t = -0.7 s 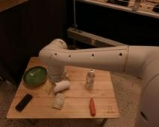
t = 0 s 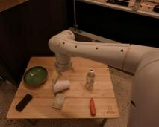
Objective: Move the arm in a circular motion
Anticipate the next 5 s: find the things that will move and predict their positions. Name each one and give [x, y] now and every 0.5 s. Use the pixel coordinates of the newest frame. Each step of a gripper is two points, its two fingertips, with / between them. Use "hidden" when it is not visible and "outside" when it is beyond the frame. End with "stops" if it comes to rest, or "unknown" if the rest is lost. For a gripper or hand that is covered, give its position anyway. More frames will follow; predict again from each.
robot's right gripper: [56, 82]/[71, 71] [54, 76]/[68, 66] [59, 62]/[72, 54] [73, 56]/[85, 50] [81, 57]/[94, 51] [90, 61]/[103, 55] [94, 68]/[108, 62] [96, 69]/[110, 64] [109, 71]/[125, 69] [117, 83]/[135, 82] [108, 93]/[126, 90]

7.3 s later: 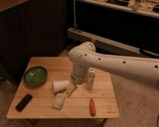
robot's right gripper: [69, 94]/[85, 83] [67, 91]/[82, 80] [61, 92]/[76, 79] [48, 81]/[61, 68] [53, 63]/[65, 53] [62, 56]/[74, 47] [66, 56]/[78, 47] [72, 57]/[85, 49] [81, 60]/[94, 52] [88, 64]/[102, 57] [88, 70]/[103, 62]

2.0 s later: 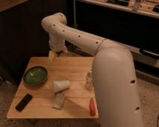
robot's right gripper: [53, 63]/[65, 53] [62, 56]/[74, 47] [66, 56]/[78, 47] [72, 57]/[85, 49] [81, 60]/[94, 52] [88, 64]/[102, 57] [88, 70]/[103, 62] [80, 77]/[95, 68] [74, 83]/[89, 72] [74, 83]/[89, 73] [66, 82]/[80, 70]

